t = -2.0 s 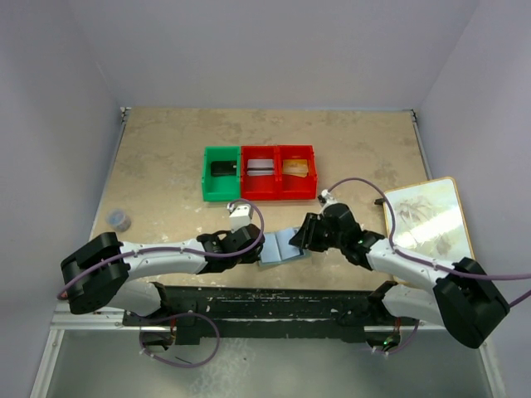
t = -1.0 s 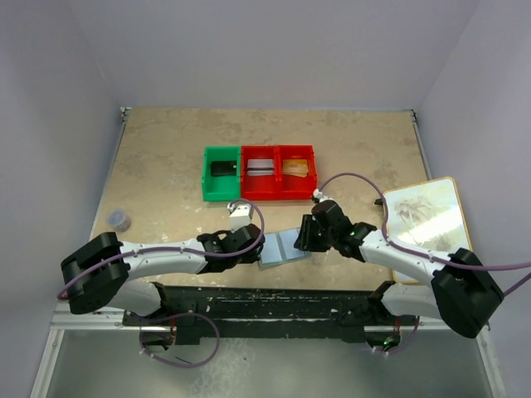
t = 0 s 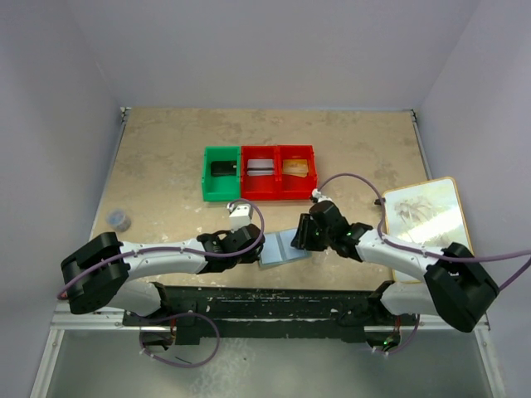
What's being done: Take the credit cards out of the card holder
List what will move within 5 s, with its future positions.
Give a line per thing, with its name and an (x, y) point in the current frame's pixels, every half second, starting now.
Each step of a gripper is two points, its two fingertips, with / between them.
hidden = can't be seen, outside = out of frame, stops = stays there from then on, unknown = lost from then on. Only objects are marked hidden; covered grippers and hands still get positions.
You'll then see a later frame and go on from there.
robot's right gripper: (292, 243)/(301, 244) (294, 244)/(303, 245) (292, 244)/(300, 244) (282, 242)/(289, 243) (270, 245)/(277, 246) (286, 231)/(297, 232) (292, 245)/(303, 246) (292, 248)/(303, 249) (288, 247)/(298, 248) (281, 247)/(290, 247) (274, 237)/(283, 238)

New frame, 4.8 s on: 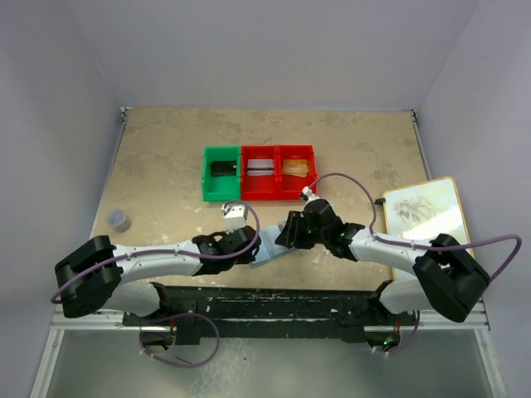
robot's left gripper: (249, 251)/(251, 251) (249, 251)/(251, 251) (248, 248)/(249, 248) (245, 249)/(247, 248) (244, 246)/(248, 246) (256, 238)/(262, 237) (262, 248)/(268, 247) (251, 252)/(255, 251) (248, 252)/(250, 252) stops
robot's right gripper: (276, 241)/(285, 242) (270, 238)/(278, 238) (261, 247)/(268, 248) (261, 244)/(269, 245) (264, 246)/(271, 246) (267, 238)/(273, 239) (269, 243)/(274, 243) (267, 245)/(271, 246) (263, 246)/(266, 246) stops

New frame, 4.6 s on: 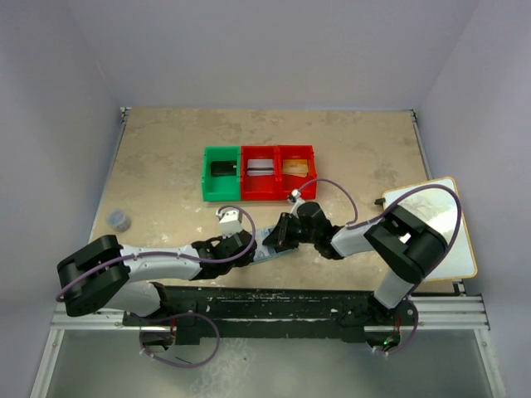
robot's left gripper: (249, 252)/(250, 252) (249, 252)/(250, 252) (248, 252)/(250, 252) (249, 249)/(251, 248) (258, 252)/(260, 252) (258, 251)/(259, 251) (257, 251)/(258, 251) (256, 251)/(258, 251) (254, 246)/(258, 246) stops
robot's right gripper: (263, 242)/(264, 243) (265, 245)/(265, 245) (270, 249)/(270, 249) (272, 250)/(272, 250) (272, 249)/(273, 249) (272, 249)/(272, 249) (273, 250)/(273, 250) (276, 249)/(276, 249) (274, 246)/(274, 246) (271, 241)/(271, 241) (271, 243)/(271, 243)

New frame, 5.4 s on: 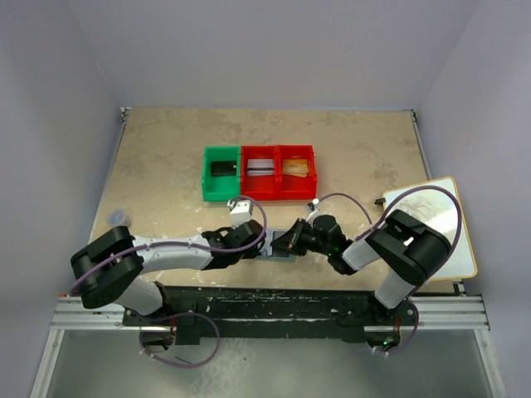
silver credit card: (263, 243) (263, 243) (263, 243) (265, 244) (267, 245) (267, 245) (269, 244) (270, 244) stops

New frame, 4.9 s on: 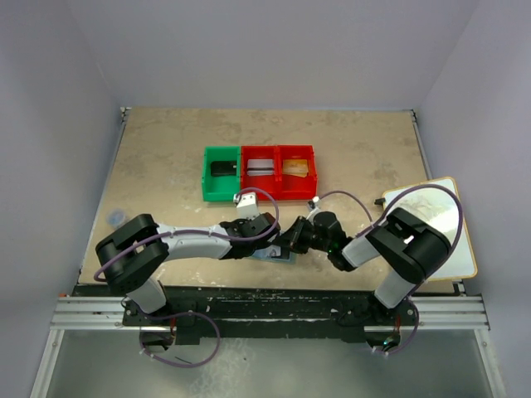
silver credit card: (273, 244) (282, 239) (293, 228) (289, 199) (268, 175) hidden hidden hidden hidden hidden hidden
robot's left gripper: (258, 238)/(259, 238) (251, 240)/(252, 240) (237, 239)/(242, 238) (212, 236)/(228, 231) (199, 243)/(217, 237) (192, 243)/(211, 236) (189, 244)/(209, 237) stops
robot's right gripper: (273, 241)/(274, 241) (279, 243)/(279, 243) (294, 228)/(294, 228) (296, 202)/(296, 202) (270, 170)/(270, 170) (258, 161)/(258, 161) (259, 162)/(259, 162) (262, 158)/(262, 158) (262, 159)/(262, 158) (264, 160)/(264, 157) (265, 165)/(266, 159)

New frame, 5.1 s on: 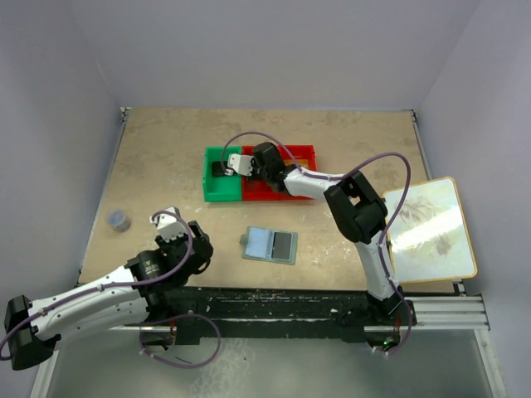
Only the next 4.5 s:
robot's left gripper: (187, 244)/(207, 236) (188, 245)/(208, 237) (190, 246)/(210, 238) (209, 242)/(230, 236) (246, 218)/(267, 218) (255, 225)/(271, 227) (249, 229)/(263, 231) (250, 244)/(262, 245) (260, 261)/(272, 262) (269, 268)/(280, 269)
robot's right gripper: (265, 168)/(266, 161) (262, 169)/(266, 154) (264, 155)/(286, 135) (280, 212)/(299, 207) (278, 251)/(291, 251) (277, 263)/(287, 264) (275, 254)/(287, 257) (276, 244)/(290, 248) (269, 231)/(283, 232) (256, 231)/(268, 230)

